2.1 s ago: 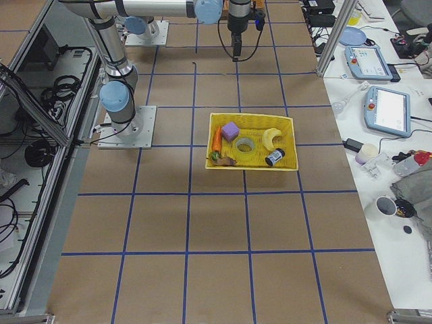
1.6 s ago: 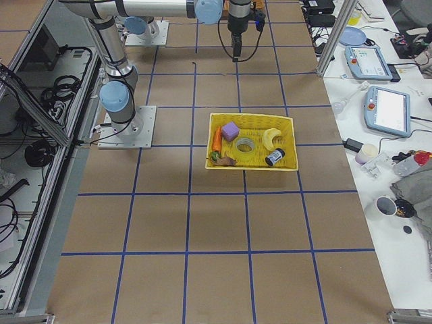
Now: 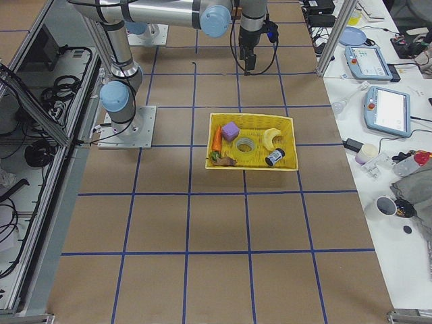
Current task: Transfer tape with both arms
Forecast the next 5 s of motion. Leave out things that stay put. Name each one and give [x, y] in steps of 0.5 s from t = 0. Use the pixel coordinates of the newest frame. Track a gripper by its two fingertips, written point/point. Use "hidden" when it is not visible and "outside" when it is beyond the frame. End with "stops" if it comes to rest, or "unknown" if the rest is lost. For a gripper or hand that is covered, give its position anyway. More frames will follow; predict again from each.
yellow tape roll: [245, 147] [245, 147] [245, 147] [245, 147] [245, 147] [249, 140] [255, 129] [261, 119] [259, 102] [254, 82] [250, 63]
robot's right gripper: [242, 61]/[247, 75] [246, 89]/[252, 105] [249, 120]/[257, 136] [251, 140]/[262, 154] [246, 146]/[254, 158] [247, 153]/[249, 156] [253, 149]/[256, 152] [266, 131]/[268, 134] [269, 97]/[271, 100] [261, 71]/[262, 74] [253, 67]/[253, 70]

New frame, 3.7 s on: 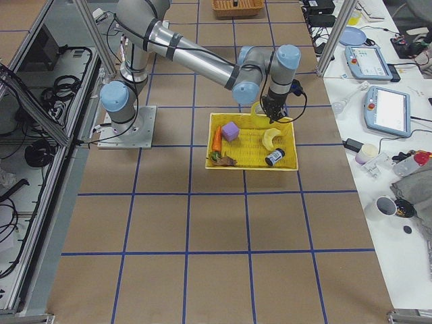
yellow tape roll: [263, 115] [258, 95] [252, 74] [252, 64] [257, 67] [263, 71] stops
robot's left gripper: outside/[236, 8] outside/[236, 8] outside/[236, 8] outside/[236, 7] outside/[235, 8] [235, 1]/[235, 9] [240, 1]/[240, 10] [250, 13]/[250, 21] [260, 36]/[259, 44] [266, 51]/[266, 59] [265, 60]/[264, 68]
robot's right gripper: [268, 119]/[271, 122] [267, 86]/[269, 89] [256, 67]/[257, 70] [256, 68]/[257, 71] [265, 73]/[265, 76] [265, 68]/[267, 76] [260, 52]/[263, 64] [238, 48]/[240, 61] [231, 45]/[233, 59] stops

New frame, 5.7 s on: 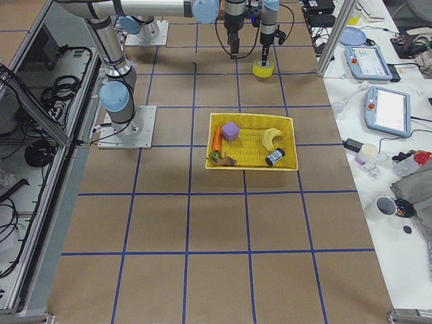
yellow tape roll: [263, 69] [260, 38] [257, 8] hidden hidden hidden hidden hidden hidden hidden hidden
robot's left gripper: [265, 63]/[264, 65] [264, 39]/[264, 41] [257, 6]/[257, 8] outside outside outside/[235, 0] outside outside outside/[239, 3] outside/[232, 2] outside/[230, 2]

